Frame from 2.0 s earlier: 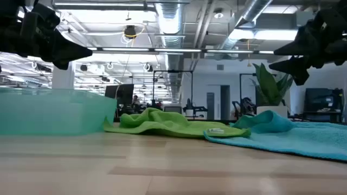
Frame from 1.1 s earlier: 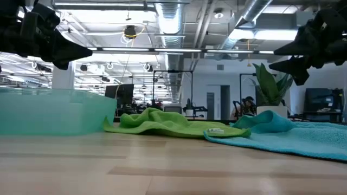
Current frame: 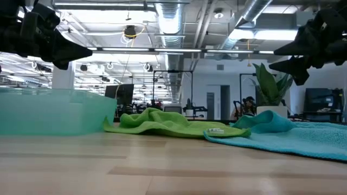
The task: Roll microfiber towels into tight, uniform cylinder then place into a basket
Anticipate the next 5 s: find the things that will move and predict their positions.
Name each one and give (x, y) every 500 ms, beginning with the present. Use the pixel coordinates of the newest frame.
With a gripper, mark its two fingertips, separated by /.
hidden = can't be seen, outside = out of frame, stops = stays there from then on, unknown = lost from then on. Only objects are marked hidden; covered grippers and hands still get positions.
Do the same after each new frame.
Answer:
robot's left gripper: (92, 54)/(92, 54) (92, 54)/(92, 54) (92, 54)/(92, 54) (92, 54)/(92, 54) (92, 54)/(92, 53) (92, 54)/(92, 54) (92, 54)/(92, 54) (92, 54)/(92, 54) (91, 51)/(91, 51) (89, 50)/(86, 47) (91, 51)/(84, 41)

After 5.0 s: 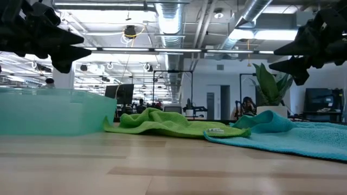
robot's left gripper: (91, 51)/(84, 41) (93, 24)/(87, 14) outside (147, 24)/(143, 22) (166, 21)/(161, 20) (176, 45)/(169, 45) (174, 59)/(166, 57) (170, 103)/(167, 106) (166, 110)/(167, 111) (136, 119)/(128, 123) (133, 122)/(126, 128)

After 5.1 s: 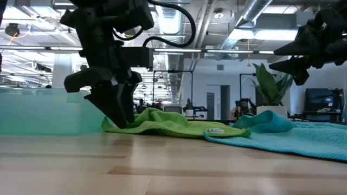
green microfiber towel: (172, 125) (172, 125) (171, 126) (170, 126) (168, 125) (163, 121) (165, 120) (169, 118) (169, 118) (167, 119) (165, 119)
robot's left gripper: (134, 123)/(126, 128) (148, 117)/(141, 121) (149, 139)/(144, 146) (154, 140)/(153, 142) (166, 123)/(166, 123) (164, 115)/(164, 115) (169, 113)/(169, 113) (180, 108)/(180, 108) (179, 108)/(179, 108) (172, 112)/(172, 111) (171, 112)/(171, 112)
robot's right gripper: (274, 53)/(269, 68) (274, 53)/(269, 68) (273, 53)/(269, 68) (273, 53)/(269, 68) (273, 53)/(269, 68) (273, 54)/(268, 68) (273, 52)/(268, 66) (272, 43)/(267, 58) (273, 29)/(264, 47) (271, 32)/(261, 48) (274, 10)/(260, 27)

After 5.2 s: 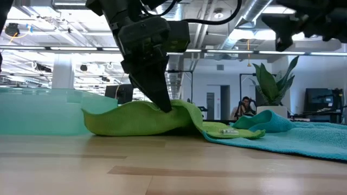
robot's left gripper: (170, 112)/(170, 112) (170, 112)/(170, 112) (166, 115)/(166, 115) stops
robot's right gripper: outside/(260, 18) outside/(250, 19) (268, 41)/(245, 54) (267, 104)/(243, 105) (266, 135)/(244, 131) (265, 138)/(245, 134) (265, 138)/(245, 134) (260, 137)/(250, 135) (256, 136)/(255, 136) (257, 137)/(257, 137) (262, 116)/(261, 116)

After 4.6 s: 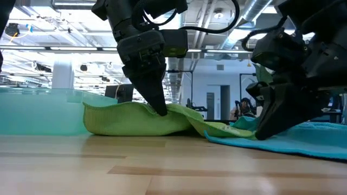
green microfiber towel: (164, 121) (170, 119) (183, 123) (188, 125) (188, 125) (188, 125) (188, 125) (189, 118) (190, 106) (187, 80) (196, 67)
robot's left gripper: (166, 115)/(166, 115) (168, 115)/(168, 115) (175, 110)/(176, 109) (159, 112)/(157, 110) (148, 114)/(145, 114) (137, 122)/(130, 126) (124, 137)/(117, 143) (129, 138)/(129, 138) (142, 90)/(142, 90) (146, 29)/(146, 29) (152, 22)/(152, 22)
robot's right gripper: (258, 138)/(258, 138) (264, 109)/(264, 109) (269, 99)/(269, 98) (277, 100)/(276, 100) (277, 100)/(276, 100) (277, 100)/(276, 100) (278, 101)/(278, 100) (282, 100)/(282, 100) (284, 77)/(283, 77) (258, 26)/(258, 26) (255, 14)/(255, 13)

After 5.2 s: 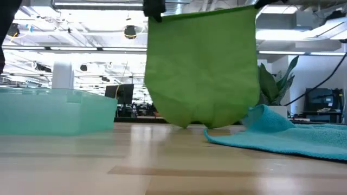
green microfiber towel: (202, 66) (207, 58) (213, 57) (207, 60) (201, 64) (199, 65) (196, 71) (198, 80) (196, 89) (194, 98) (189, 90)
robot's left gripper: (159, 22)/(159, 22) (169, 6)/(169, 6) (168, 17)/(168, 17) (160, 10)/(160, 10) (161, 21)/(161, 21) (162, 17)/(162, 17) (152, 15)/(152, 15) (147, 24)/(147, 24) (130, 54)/(130, 54) (131, 66)/(131, 66) (139, 45)/(139, 45)
robot's right gripper: (255, 7)/(255, 7) outside outside outside (252, 6)/(252, 6) (245, 3)/(245, 3) (258, 13)/(258, 13) (281, 9)/(281, 9) (273, 36)/(273, 36) (258, 64)/(258, 64) (264, 39)/(264, 39)

